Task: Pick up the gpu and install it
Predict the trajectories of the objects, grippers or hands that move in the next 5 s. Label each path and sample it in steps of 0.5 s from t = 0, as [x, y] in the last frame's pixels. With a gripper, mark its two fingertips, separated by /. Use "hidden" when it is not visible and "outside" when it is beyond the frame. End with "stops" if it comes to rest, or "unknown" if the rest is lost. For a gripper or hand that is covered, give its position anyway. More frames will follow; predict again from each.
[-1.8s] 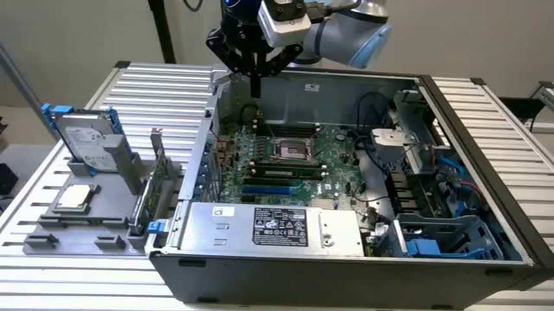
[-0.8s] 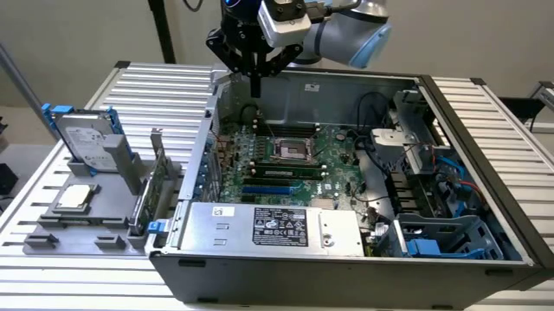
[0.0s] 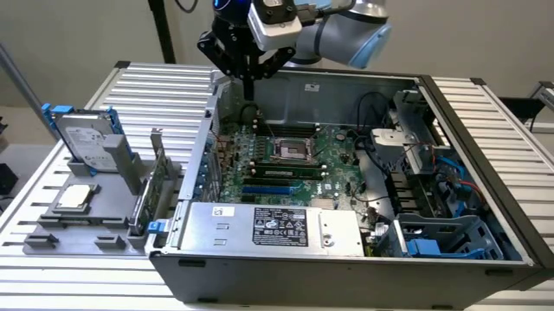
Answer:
gripper: [250, 97]/[249, 97] [239, 102]/[239, 102] [225, 106]/[224, 106] [209, 109]/[208, 109] [193, 112]/[193, 112] [177, 116]/[177, 116] [161, 120]/[161, 120] [146, 124]/[146, 124] [134, 129]/[134, 129] [129, 133]/[128, 133] [129, 133]/[128, 133]

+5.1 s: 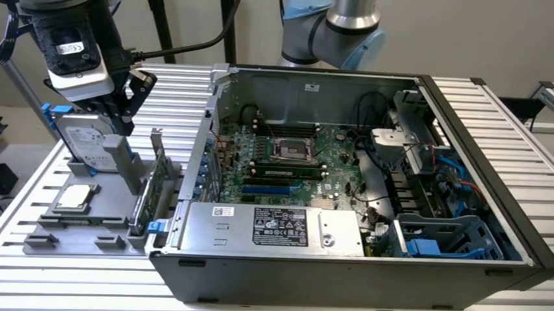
gripper: [129, 133]/[128, 133] [129, 133]/[128, 133] [132, 133]/[125, 133] [139, 133]/[117, 132] [142, 136]/[115, 134] [143, 141]/[117, 140] [144, 148]/[117, 147] [144, 157]/[118, 155] [147, 162]/[121, 160] [151, 166]/[125, 165] [153, 170]/[128, 168]

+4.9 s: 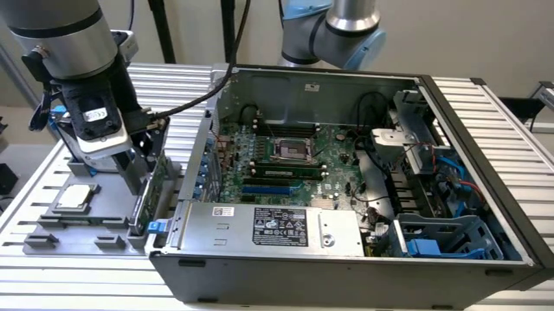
gripper: [153, 169]/[127, 168] [154, 173]/[130, 172] [156, 177]/[131, 175] [157, 180]/[133, 179] [159, 184]/[135, 182] [159, 187]/[136, 186] [157, 190]/[134, 189] [158, 192]/[136, 190] stops

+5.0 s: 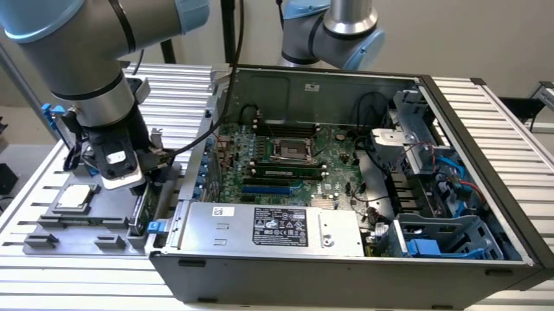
gripper: [160, 192]/[139, 190] [157, 191]/[144, 190] [157, 190]/[145, 189] [156, 190]/[146, 189] [156, 190]/[146, 189] [155, 190]/[145, 189] [155, 190]/[145, 189] [154, 190]/[145, 189] [154, 190]/[145, 189] [154, 188]/[144, 187] [152, 183]/[142, 183]

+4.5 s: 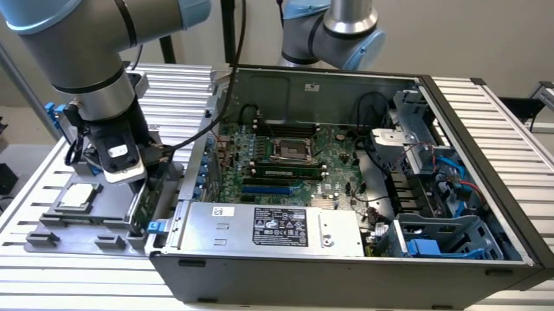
green graphics card: [146, 191] [143, 185] [141, 180] [138, 174] [135, 169] [133, 161] [134, 151] [138, 140] [150, 133] [164, 127] [179, 126]
gripper: [154, 188]/[144, 187] [152, 183]/[142, 183] [148, 175]/[138, 175] [145, 166]/[135, 165] [143, 156]/[132, 156] [141, 146]/[130, 145] [142, 134]/[130, 134] [147, 121]/[134, 121] [159, 110]/[146, 109] [174, 105]/[161, 105] [190, 102]/[177, 102]

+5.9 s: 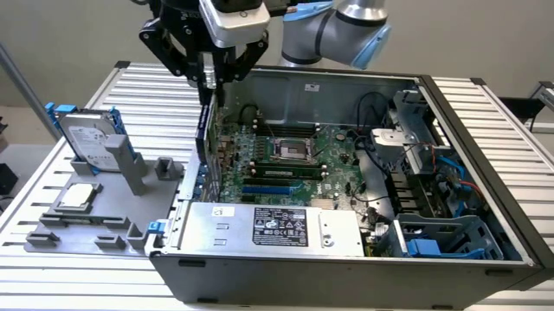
green graphics card: [207, 126] [226, 128] [246, 130] [266, 131] [281, 132] [296, 133] [312, 134] [324, 135] stops
gripper: [221, 102]/[207, 102] [238, 103]/[225, 102] [256, 105]/[243, 105] [273, 109]/[260, 109] [289, 112]/[277, 111] [305, 113]/[293, 112] [319, 114]/[307, 113] [329, 115]/[317, 115] stops

